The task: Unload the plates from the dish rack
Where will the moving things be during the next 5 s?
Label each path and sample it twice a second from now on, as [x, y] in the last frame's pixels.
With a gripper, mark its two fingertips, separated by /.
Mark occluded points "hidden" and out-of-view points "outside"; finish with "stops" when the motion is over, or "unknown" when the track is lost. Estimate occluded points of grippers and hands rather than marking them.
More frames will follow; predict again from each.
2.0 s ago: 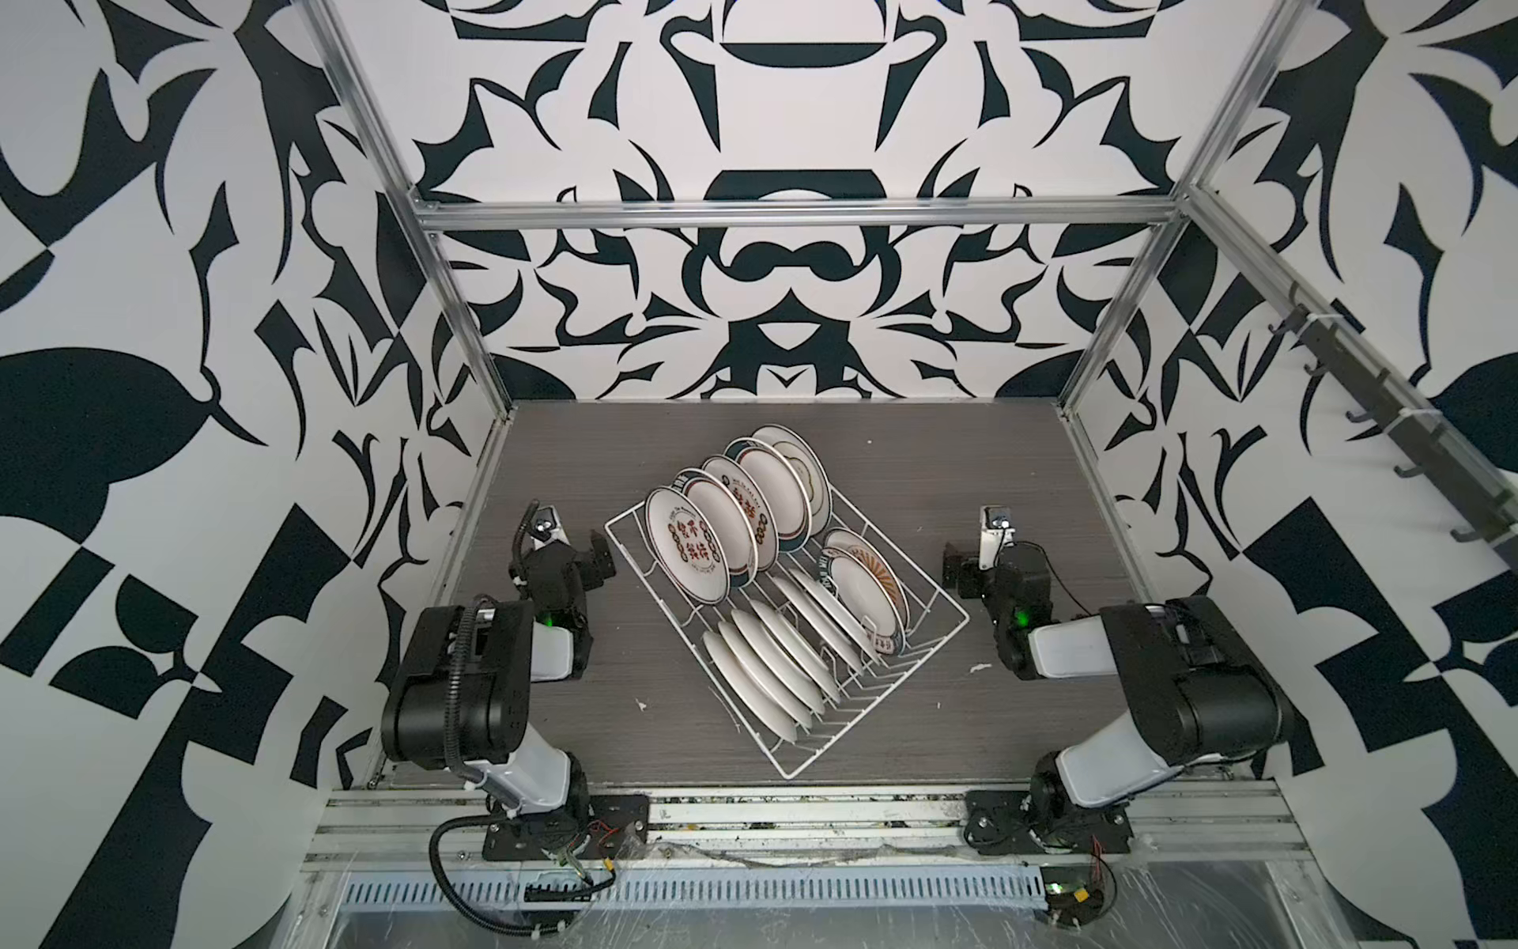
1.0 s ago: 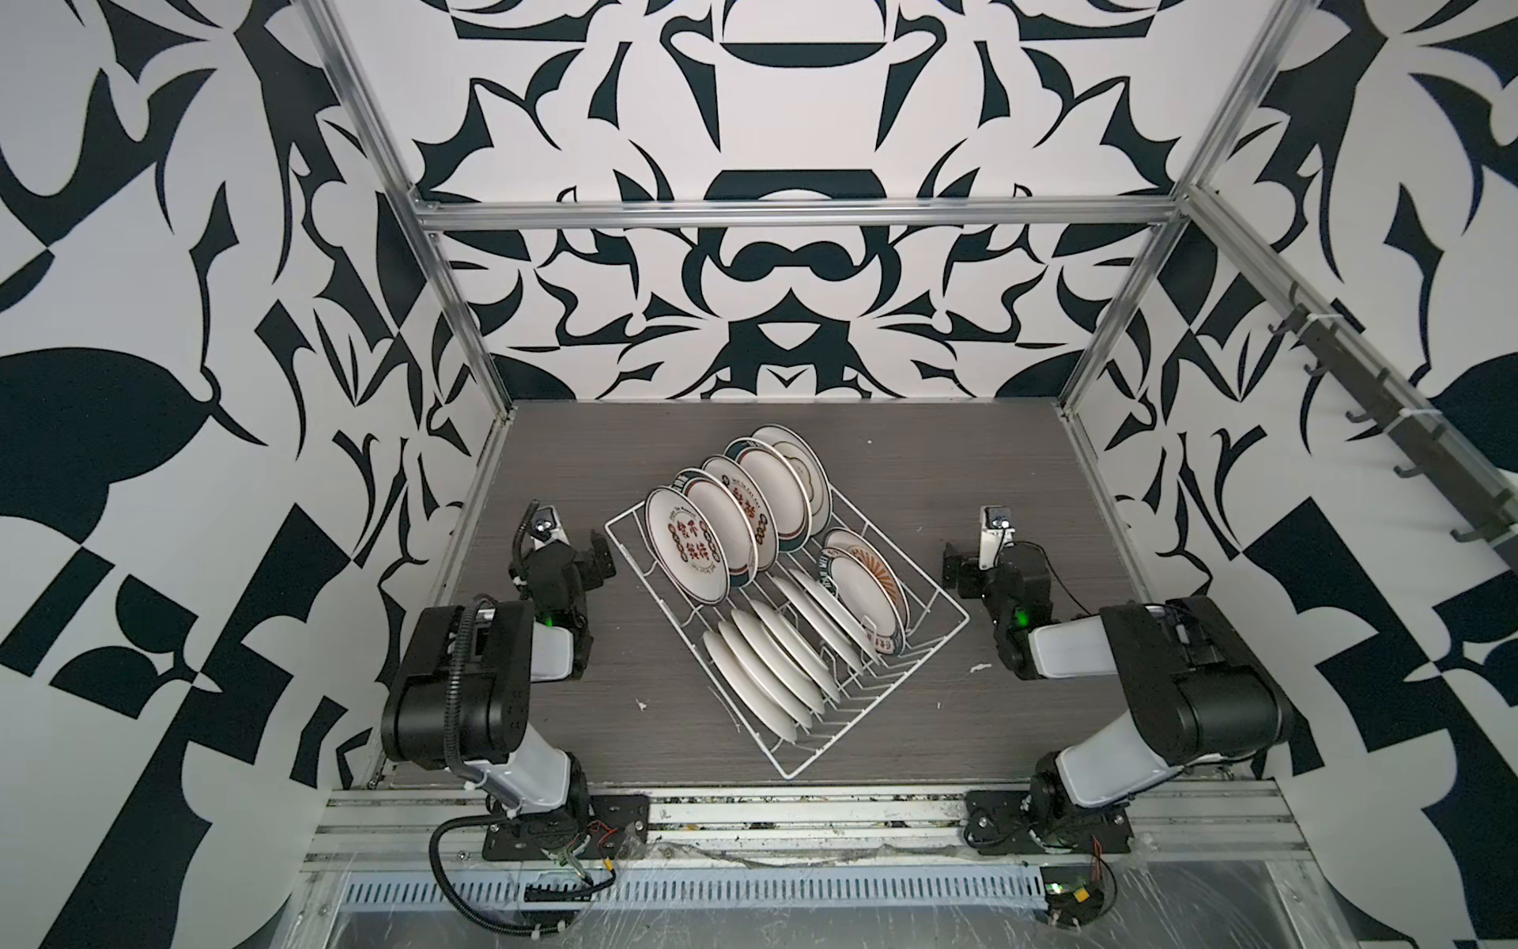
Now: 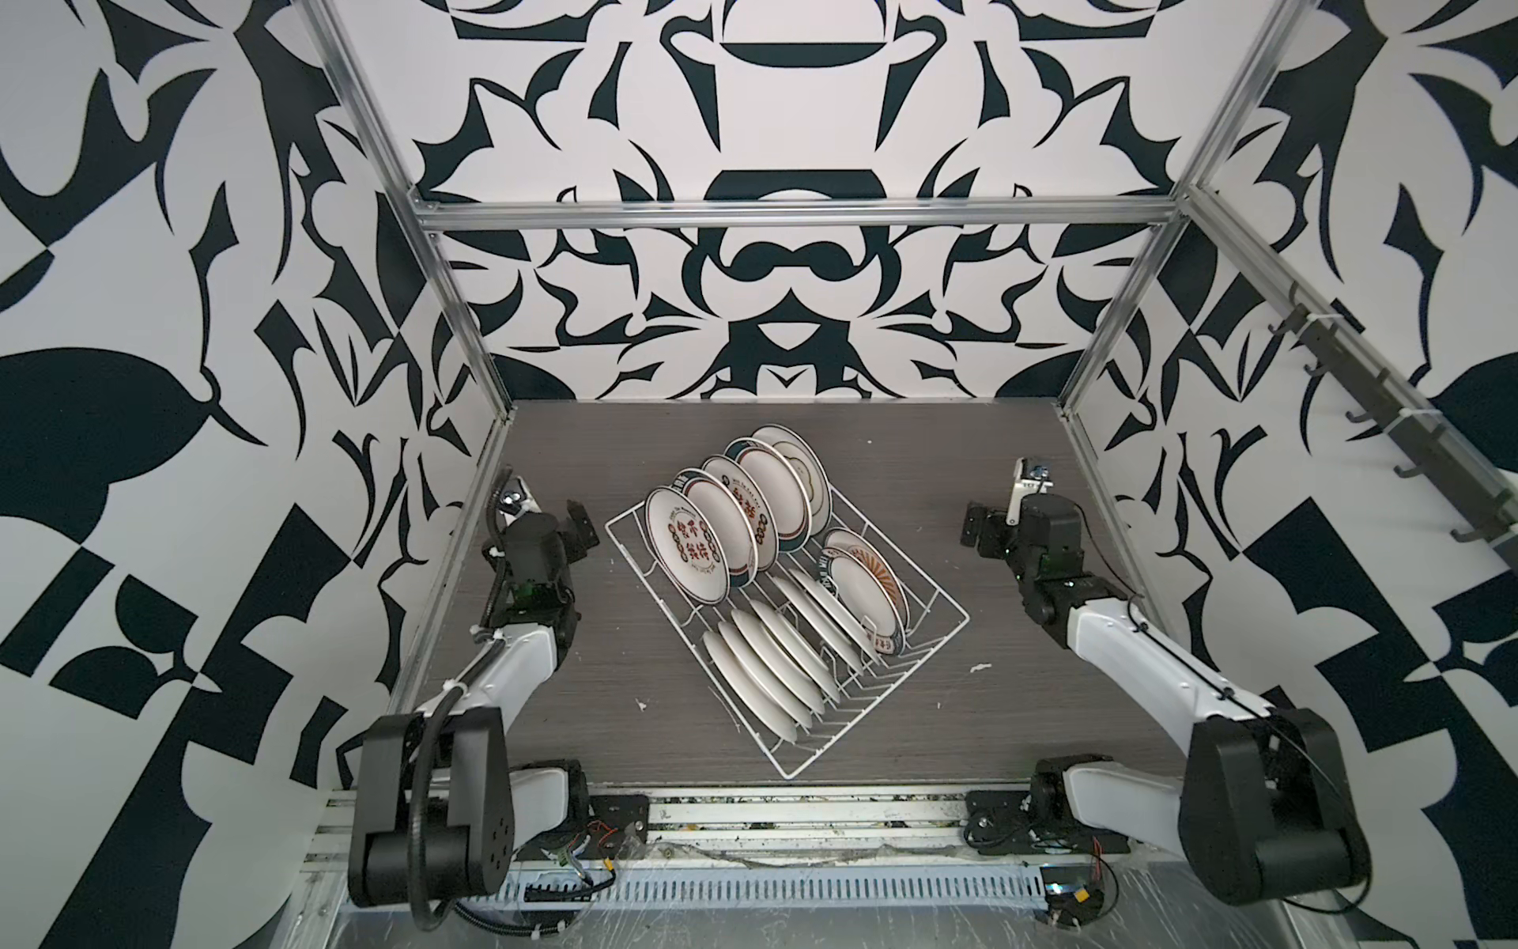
white wire dish rack: [785, 607] [785, 607] [785, 607] [785, 607] [785, 607] [764, 600] [734, 579] [722, 548] [719, 531] stops
white plate with red characters: [686, 543] [686, 543] [686, 543] [686, 543] [686, 543] [665, 553] [640, 574] stops
white plate with green rim: [714, 527] [714, 527] [714, 527] [714, 527] [714, 527] [689, 532] [658, 545] [647, 544] stops
left gripper: [574, 503]/[593, 536] [579, 509]/[599, 543] [584, 515]/[605, 550] [587, 514]/[607, 550] [588, 509]/[607, 544] [586, 491]/[605, 526] [582, 483]/[599, 514] [574, 472]/[588, 501] [572, 470]/[586, 498] [570, 472]/[584, 500] [563, 480]/[577, 509]
right gripper: [970, 505]/[963, 543] [952, 535]/[947, 572] [934, 565]/[931, 601] [927, 584]/[924, 619] [925, 598]/[923, 631] [912, 577]/[911, 607] [882, 515]/[882, 541] [854, 459]/[858, 483] [835, 430]/[840, 454] [839, 423]/[841, 449] [877, 424]/[877, 450]

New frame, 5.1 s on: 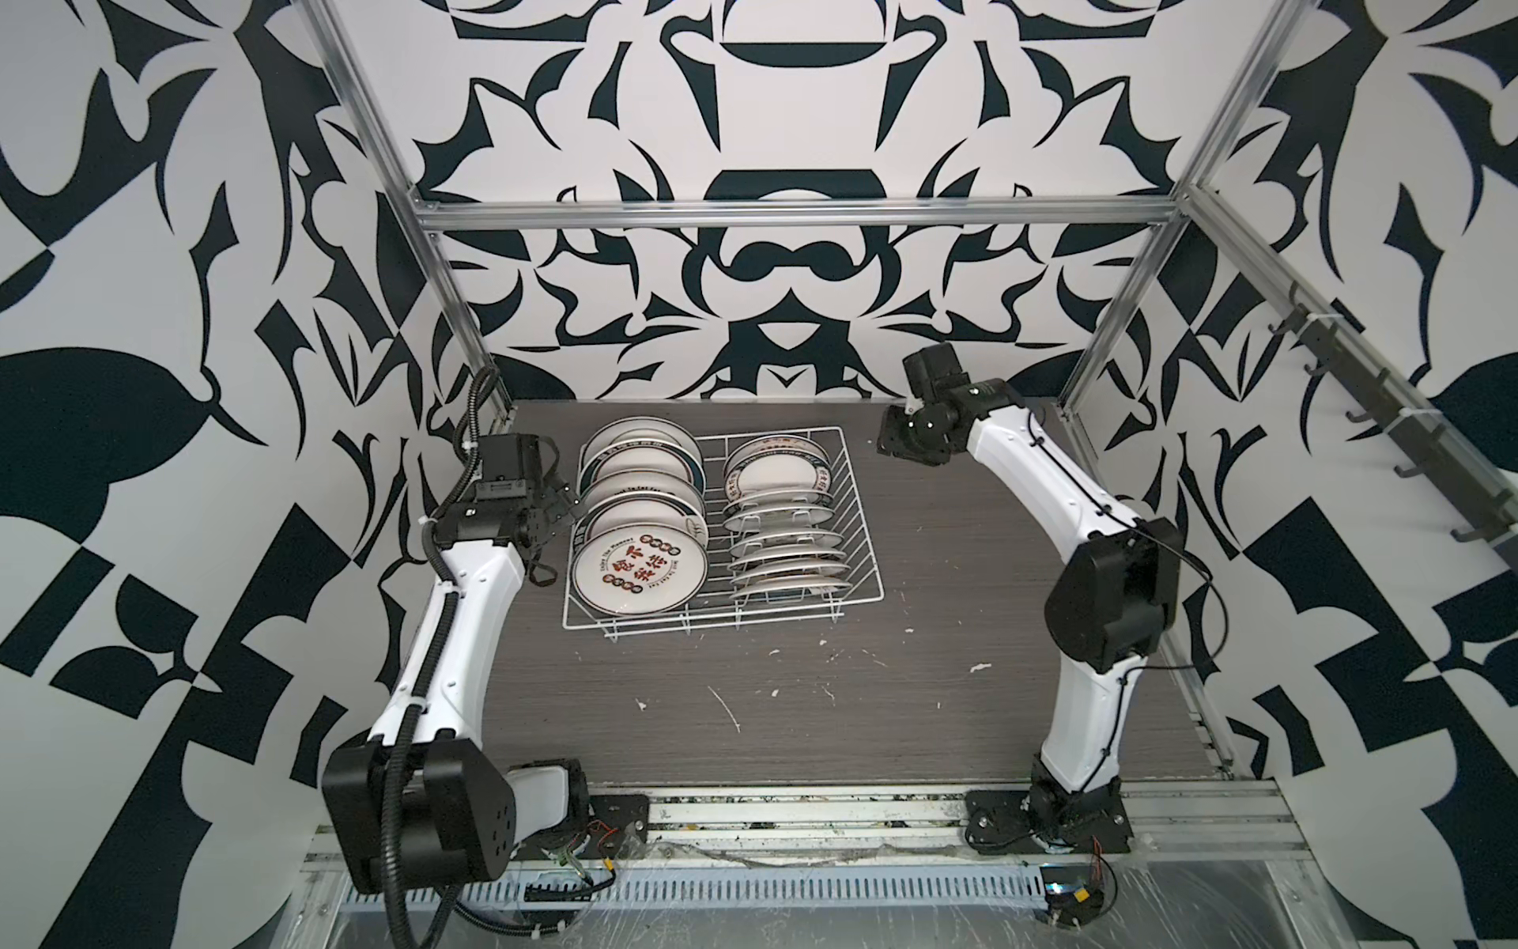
white wire dish rack: [719, 529] [719, 529] [719, 529] [719, 529] [718, 529] [714, 525] [692, 506] [668, 476] stops
white plate with red characters: [638, 569] [638, 569] [638, 569] [638, 569] [638, 569] [635, 566] [625, 550] [611, 518] stops
white plate with green rim: [640, 539] [640, 539] [640, 539] [640, 539] [640, 538] [637, 535] [624, 521] [603, 495] stops
left gripper: [562, 482]/[576, 510] [560, 499]/[575, 530] [565, 510]/[581, 541] [570, 520]/[586, 551] [574, 524]/[590, 553] [571, 521]/[588, 552] [569, 511]/[589, 543] [583, 480]/[606, 518] [619, 467]/[637, 506] [660, 458]/[670, 498] [667, 456]/[672, 496]
right gripper: [882, 425]/[882, 451] [882, 494]/[880, 522] [877, 538]/[875, 566] [871, 577]/[869, 605] [858, 577]/[860, 606] [850, 563]/[853, 591] [834, 522]/[839, 548] [811, 460]/[816, 481] [804, 442]/[809, 463] stops

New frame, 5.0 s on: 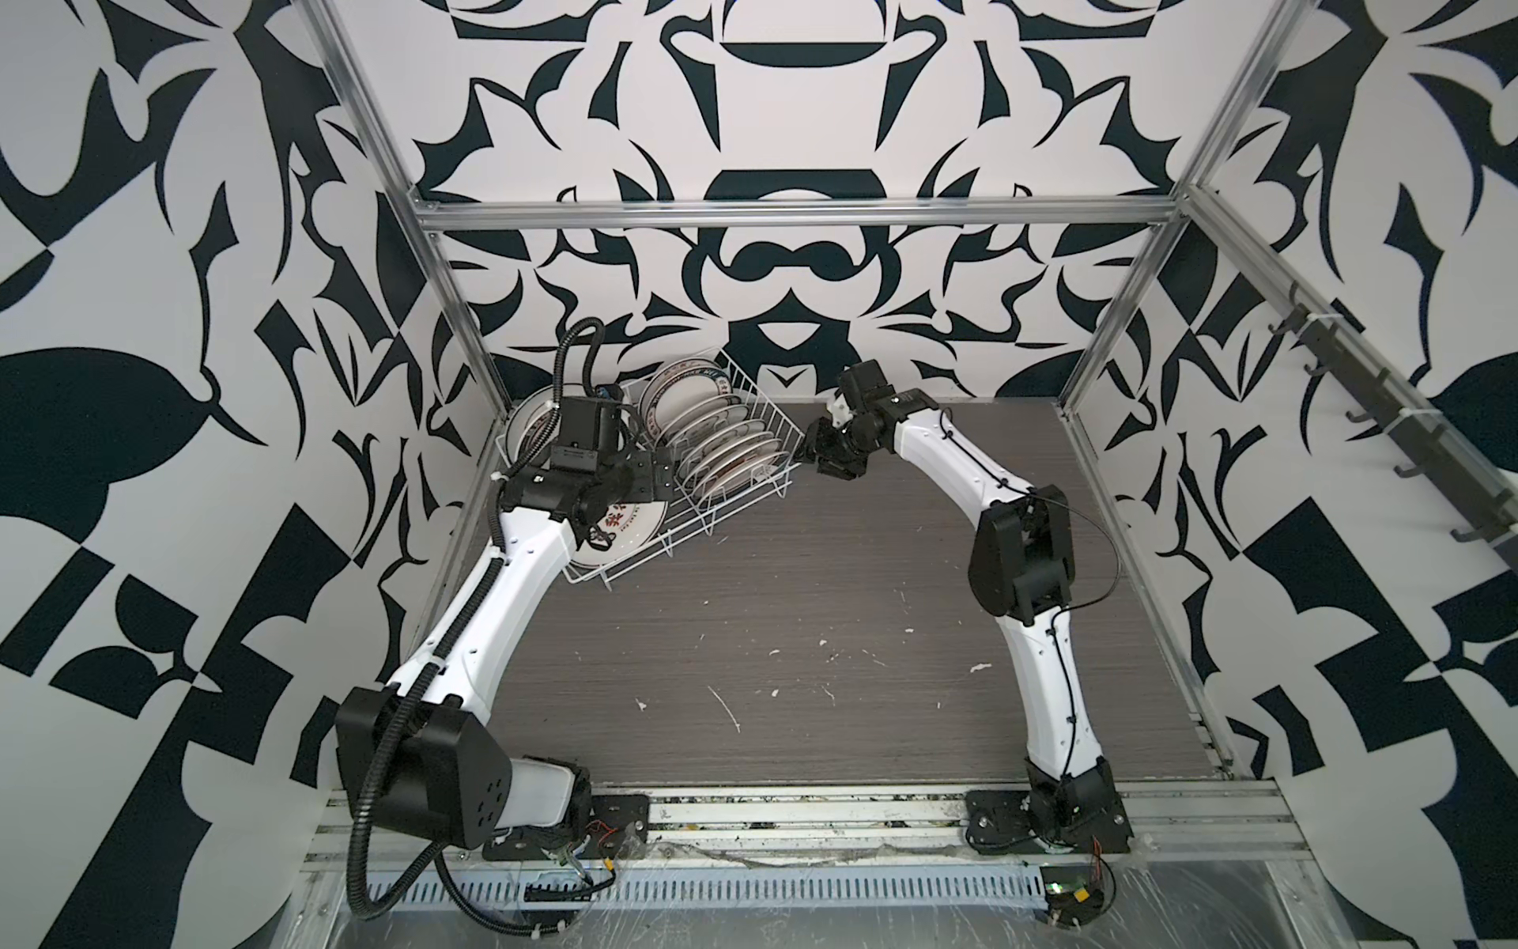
white plate with red characters: [610, 510] [610, 510] [610, 510] [610, 510] [617, 507] [626, 502] [623, 492] [629, 462] [667, 418] [751, 434] [789, 426]
left gripper: [667, 456]/[671, 496] [649, 461]/[650, 499] [638, 463]/[632, 501] [626, 465]/[614, 503] [623, 472]/[610, 508] [622, 482]/[611, 515] [617, 483]/[607, 518] [617, 466]/[614, 505] [643, 439]/[648, 479] [724, 459]/[725, 479] [767, 459]/[760, 475]
right gripper: [799, 441]/[816, 467] [814, 458]/[843, 485] [829, 483]/[870, 507] [844, 508]/[897, 529] [848, 507]/[900, 528] [850, 504]/[902, 526] [850, 503]/[902, 523] [845, 498]/[896, 519] [840, 484]/[887, 512] [825, 469]/[852, 504] [813, 454]/[829, 481]

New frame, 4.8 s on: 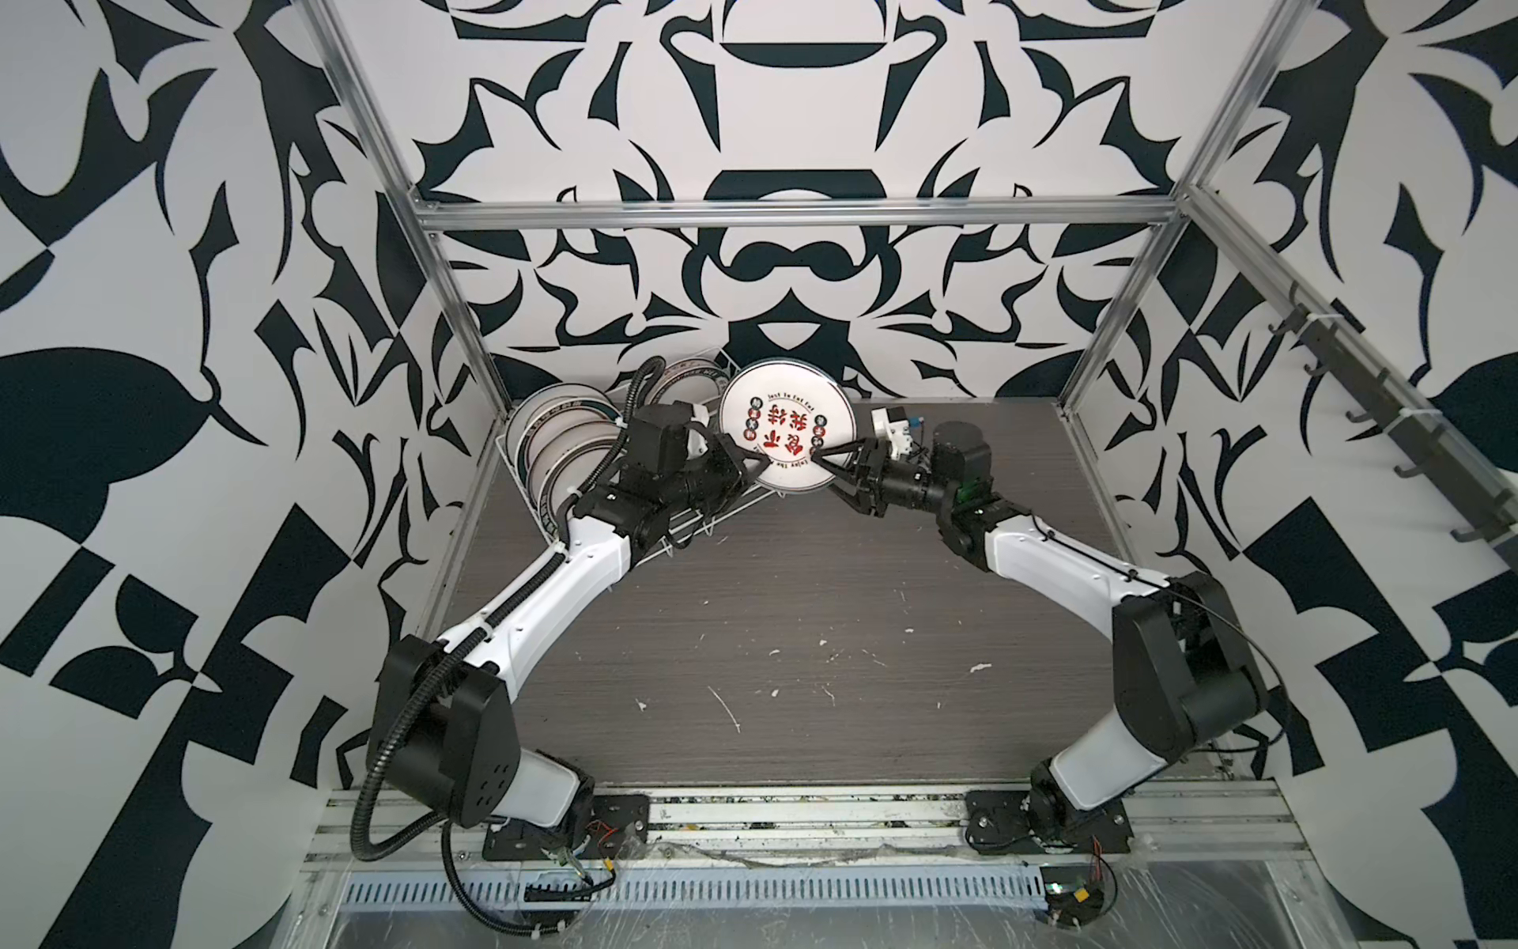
white plate with red characters: [788, 425] [792, 429] [839, 427] [960, 476] [976, 519] [962, 515] stops
left gripper: [764, 458]/[757, 475] [774, 460]/[767, 475] [745, 440]/[736, 470] [672, 422]/[679, 459] [633, 423]/[640, 463] [633, 427]/[638, 470] [635, 432]/[638, 475] [639, 440]/[637, 483] [638, 442]/[631, 481] [634, 436]/[624, 470] [626, 428]/[614, 462]
right gripper: [811, 453]/[830, 486] [815, 455]/[826, 472] [861, 453]/[871, 468] [975, 496]/[982, 511] [993, 533]/[1000, 548] [981, 529]/[989, 544] [973, 520]/[991, 555] [976, 524]/[1010, 573] [991, 530]/[1034, 578] [986, 531]/[1033, 575] [973, 533]/[1023, 573]

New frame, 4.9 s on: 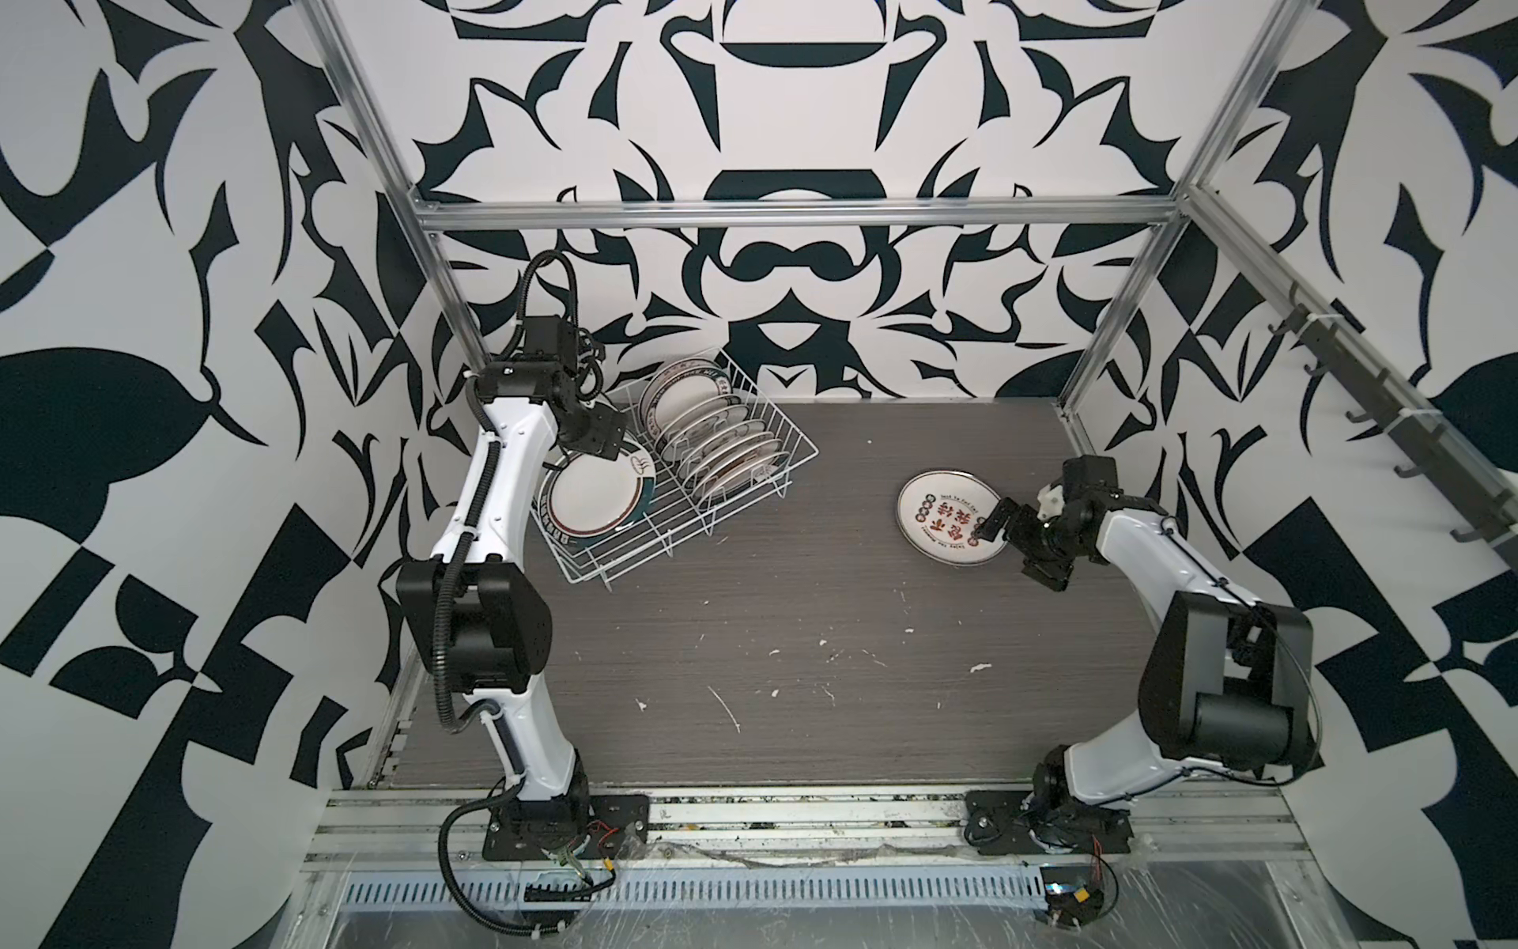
white plate with green rim: [598, 489] [598, 489] [602, 491] [608, 483] [610, 482] [606, 478] [632, 461] [665, 442] [713, 441] [744, 446] [770, 450]
left gripper: [626, 425]/[614, 458] [626, 439]/[612, 472] [619, 448]/[605, 484] [613, 448]/[601, 482] [614, 450]/[602, 484] [607, 453]/[597, 486] [623, 451]/[615, 478] [646, 447]/[640, 467] [687, 455]/[681, 471] [719, 460]/[712, 477] [723, 460]/[718, 477]
right gripper: [975, 531]/[1025, 572] [968, 539]/[1018, 577] [965, 539]/[1015, 577] [965, 535]/[1011, 573] [963, 530]/[1007, 570] [959, 527]/[1002, 568] [910, 503]/[948, 543] [849, 474]/[883, 513] [797, 457]/[824, 496] [778, 454]/[800, 485] [792, 459]/[810, 478]

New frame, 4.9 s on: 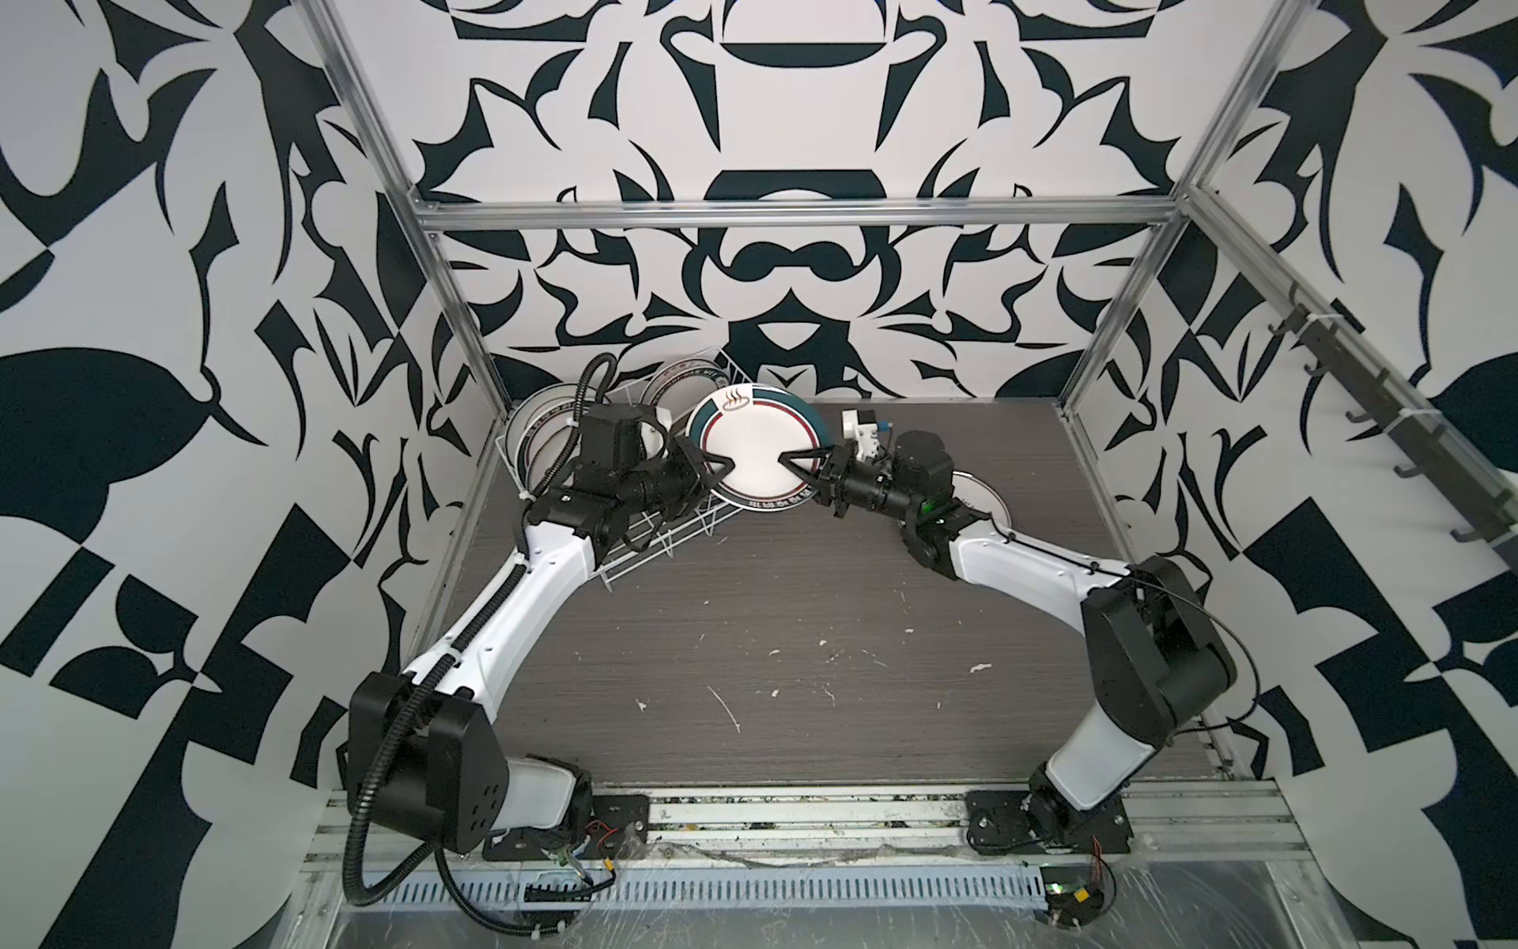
white plate with green rim: [757, 446] [826, 465] [896, 484] [965, 503] [974, 511] [979, 520] [981, 529] [977, 531] [966, 527] [951, 518] [949, 517]
left gripper: [733, 460]/[726, 477] [684, 457]/[685, 479] [635, 454]/[645, 482] [586, 451]/[605, 484] [566, 466]/[584, 496] [559, 473]/[578, 501] stops
right gripper: [778, 456]/[797, 475] [847, 474]/[863, 492] [916, 492]/[930, 509] [984, 510]/[996, 527] [991, 519]/[1003, 533] [995, 527]/[1007, 541] [998, 536]/[1010, 548] [993, 535]/[1011, 556] [983, 531]/[1009, 561] [970, 527]/[998, 552] [971, 519]/[1009, 545]

